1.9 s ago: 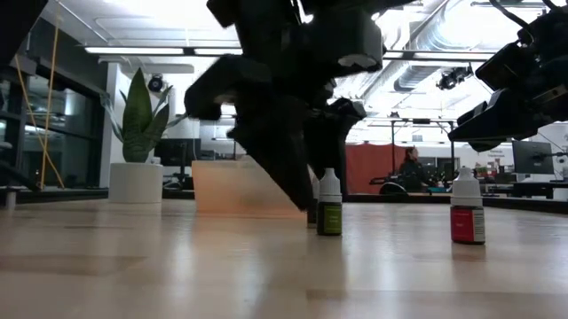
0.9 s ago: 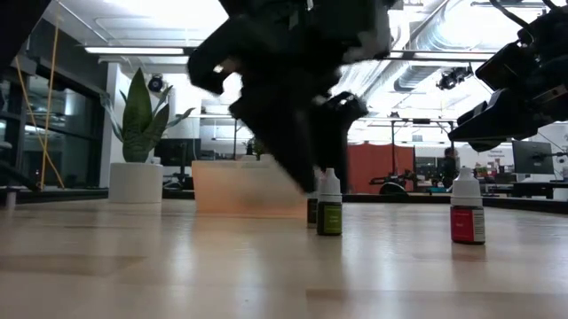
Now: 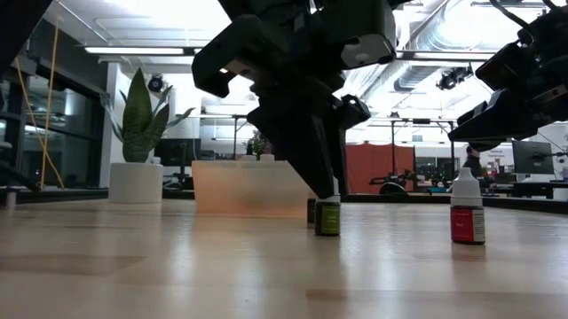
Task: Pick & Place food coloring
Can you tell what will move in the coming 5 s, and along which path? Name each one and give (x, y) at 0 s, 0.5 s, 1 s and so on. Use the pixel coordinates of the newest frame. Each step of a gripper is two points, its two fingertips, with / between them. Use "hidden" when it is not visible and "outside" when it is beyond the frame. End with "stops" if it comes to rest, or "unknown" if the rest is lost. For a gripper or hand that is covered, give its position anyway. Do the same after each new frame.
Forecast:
green-label food coloring bottle: (328, 202) (327, 202) (348, 83) (314, 83) (303, 70) (277, 69) (262, 145) hidden hidden hidden hidden
robot's left gripper: (338, 198)/(326, 197) (335, 194)/(330, 194) (355, 82)/(352, 79) (297, 74)/(296, 70) (307, 70)/(307, 67) (282, 69)/(284, 67) (268, 134)/(271, 133) (273, 164)/(275, 163) (274, 176)/(277, 176) (274, 176)/(278, 176) (276, 182)/(280, 183)

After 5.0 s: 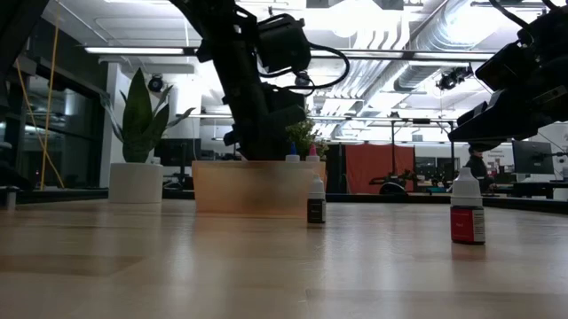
robot's left gripper: (276, 182)/(280, 183) (282, 181)/(286, 181) (281, 179)/(290, 180) (301, 154)/(310, 153) (310, 84)/(317, 74) (317, 27)/(305, 4) (367, 57)/(360, 37) (415, 123)/(412, 113) (455, 140)/(453, 134) (471, 163)/(471, 160) (475, 200)/(476, 207)

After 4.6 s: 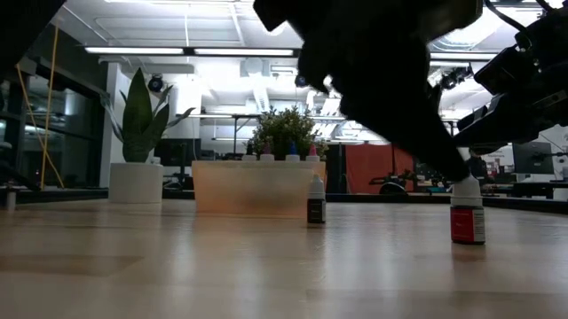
red-label food coloring bottle: (467, 206) (467, 206) (467, 206) (434, 166) (392, 116) (344, 61) (287, 28) (229, 90) hidden hidden hidden
robot's left gripper: (467, 174)/(466, 175) (476, 199)/(478, 206) (474, 200)/(477, 202) (476, 201)/(478, 201) (417, 105)/(421, 101) (352, 66)/(354, 62) (293, 26)/(293, 22) (231, 89)/(232, 86) (247, 130)/(250, 129) (266, 154)/(269, 153) (266, 171)/(270, 171)

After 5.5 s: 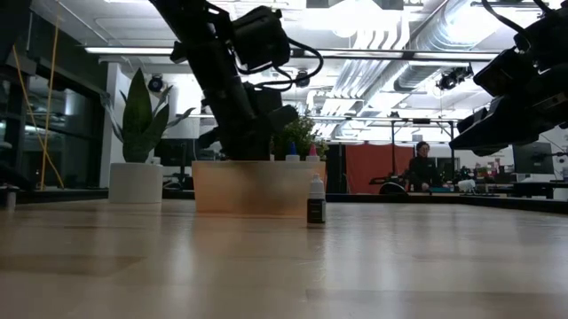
robot's left gripper: (265, 179)/(269, 179) (263, 181)/(269, 181) (265, 180)/(271, 180) (265, 180)/(274, 180) (272, 165)/(286, 164) (284, 92)/(288, 80) (254, 68)/(241, 49) (274, 96)/(261, 79) (313, 151)/(304, 143) (317, 182)/(313, 181) (324, 193)/(319, 194)

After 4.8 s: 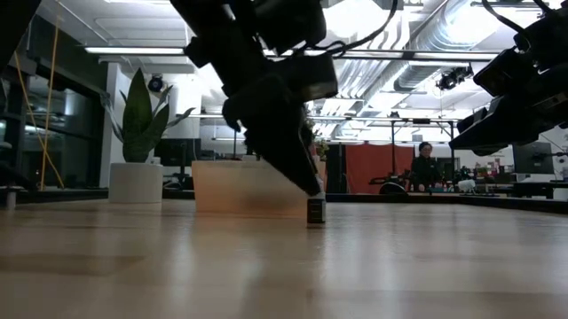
black-label food coloring bottle: (316, 199) (316, 199) (317, 199) (303, 138) (254, 87) (227, 99) (227, 142) hidden hidden hidden hidden
robot's left gripper: (322, 192)/(318, 192) (323, 194)/(319, 194) (321, 195)/(319, 195) (321, 146)/(321, 145) (252, 61)/(250, 57) (228, 96)/(229, 94) (229, 145)/(231, 144) (240, 170)/(243, 170) (251, 179)/(254, 179) (251, 182)/(261, 182) (252, 172)/(265, 172)

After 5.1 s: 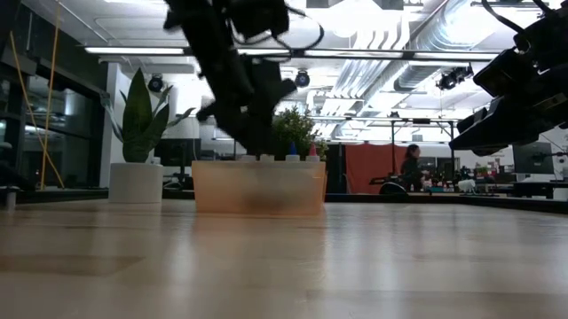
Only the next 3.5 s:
robot's left gripper: (258, 158)/(270, 158) (292, 53)/(302, 43) (236, 36)/(234, 13) (171, 96)/(162, 79) (139, 87)/(122, 70) (145, 88)/(134, 72) (146, 93)/(136, 80) (146, 93)/(136, 80)

